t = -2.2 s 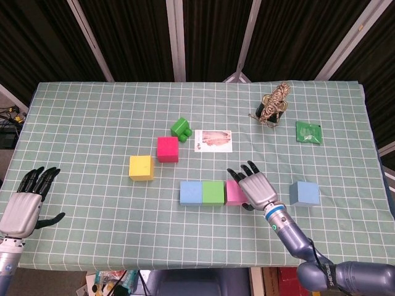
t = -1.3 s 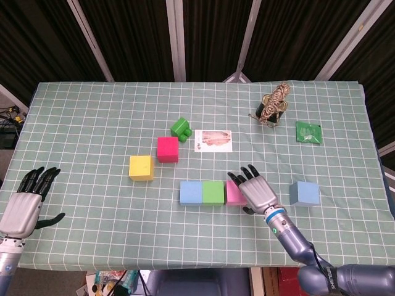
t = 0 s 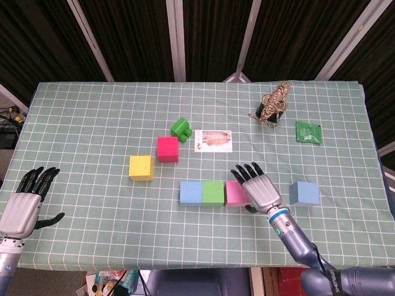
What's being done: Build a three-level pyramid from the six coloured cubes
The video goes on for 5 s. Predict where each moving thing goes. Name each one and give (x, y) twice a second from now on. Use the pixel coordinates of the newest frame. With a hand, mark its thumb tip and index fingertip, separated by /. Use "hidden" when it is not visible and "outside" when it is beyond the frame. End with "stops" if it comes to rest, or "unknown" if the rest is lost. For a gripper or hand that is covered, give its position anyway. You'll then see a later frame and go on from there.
right robot hand: (246, 206)/(231, 170) (273, 207)/(262, 166) (302, 213)/(300, 171) (309, 220)/(310, 178) (286, 230)/(280, 190) (264, 227)/(253, 196) (258, 221)/(248, 191) (254, 222)/(243, 193) (249, 223)/(238, 195) (251, 220)/(241, 190) (274, 214)/(266, 183)

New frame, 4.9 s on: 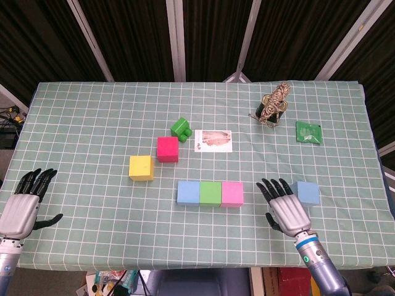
light blue cube: (305, 194) (305, 194) (305, 194) (305, 194) (305, 194) (305, 195) (298, 195) (269, 186) (248, 184) (236, 189) (232, 190)
right robot hand: (267, 213)/(257, 183) (303, 215)/(299, 180) (297, 221)/(294, 181) (304, 210)/(300, 172) (308, 208)/(305, 171) (308, 207)/(305, 171) (301, 206)/(298, 169) (275, 198)/(266, 158) (254, 197)/(241, 157) (241, 201)/(229, 161) (236, 203)/(224, 163)

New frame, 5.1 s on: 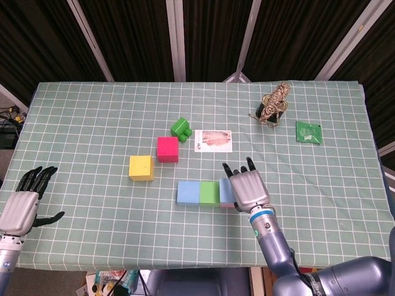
left robot hand: (64, 212)/(57, 168) (64, 212)/(56, 168) (64, 212)/(56, 168) (64, 212)/(56, 168) (64, 212)/(57, 168) (64, 212)/(57, 168) (64, 213)/(57, 168) (64, 212)/(57, 168) (62, 212)/(54, 168) (63, 212)/(56, 168) (84, 201)/(85, 157)
right robot hand: (235, 203)/(223, 163) (231, 203)/(220, 163) (230, 201)/(218, 162) (228, 202)/(217, 163) (228, 201)/(218, 162) (230, 201)/(220, 163) (231, 202)/(220, 163) (230, 203)/(218, 165) (243, 200)/(232, 159) (289, 199)/(291, 156) (308, 203)/(314, 159)

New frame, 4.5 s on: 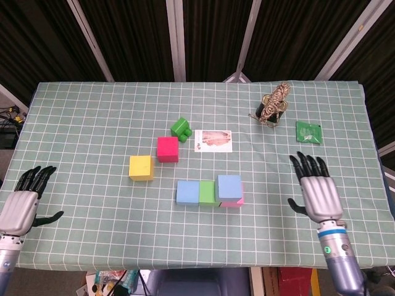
yellow cube: (141, 168) (141, 168) (141, 168) (141, 168) (141, 168) (141, 168) (142, 167) (157, 174) (175, 184) (184, 184) (187, 185)
left robot hand: (63, 212)/(56, 168) (84, 201)/(85, 157) (118, 188)/(125, 146) (137, 182)/(145, 141) (141, 179)/(148, 140) (143, 178)/(148, 143) (142, 178)/(150, 140) (154, 186)/(166, 146) (173, 195)/(186, 156) (183, 195)/(196, 156) (187, 197)/(201, 157)
right robot hand: (289, 199)/(291, 156) (308, 203)/(314, 159) (312, 202)/(320, 158) (313, 201)/(321, 158) (313, 201)/(321, 158) (311, 202)/(319, 159) (309, 203)/(317, 160) (307, 203)/(316, 158) stops

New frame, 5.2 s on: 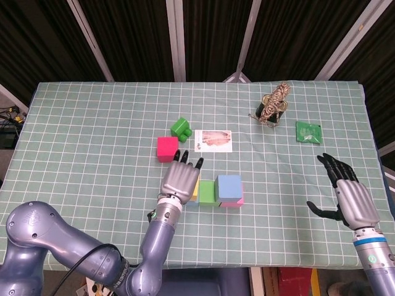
yellow cube: (187, 186) (189, 185) (192, 184) (196, 185) (197, 186) (199, 186) (200, 186) (202, 187) stops
left robot hand: (188, 197)/(202, 158) (190, 196)/(205, 157) (193, 196)/(208, 156) (197, 196)/(212, 158) (198, 197)/(213, 160) (200, 198)/(215, 160) (201, 198)/(217, 161) (203, 198)/(218, 161) stops

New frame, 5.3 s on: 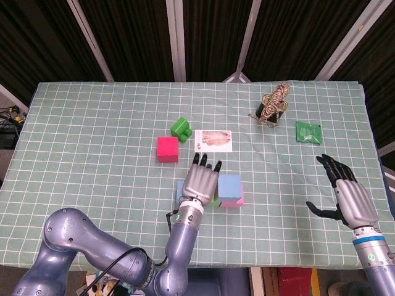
red cube: (168, 149) (168, 149) (168, 149) (168, 149) (168, 149) (168, 149) (168, 149) (168, 149) (168, 150) (173, 146) (190, 146)
left robot hand: (203, 199)/(220, 162) (201, 200)/(222, 158) (181, 182)/(201, 138) (164, 167)/(184, 120) (156, 153)/(170, 109) (156, 151)/(167, 111) (160, 156)/(171, 119) (162, 160)/(174, 125) (164, 161)/(178, 127) (170, 157)/(184, 120) (187, 158)/(200, 115)
right robot hand: (307, 202)/(317, 157) (307, 202)/(317, 157) (306, 203)/(316, 158) (306, 203)/(315, 158) (305, 204)/(314, 159) (304, 204)/(312, 160) (304, 205)/(313, 161) (303, 206)/(311, 162) stops

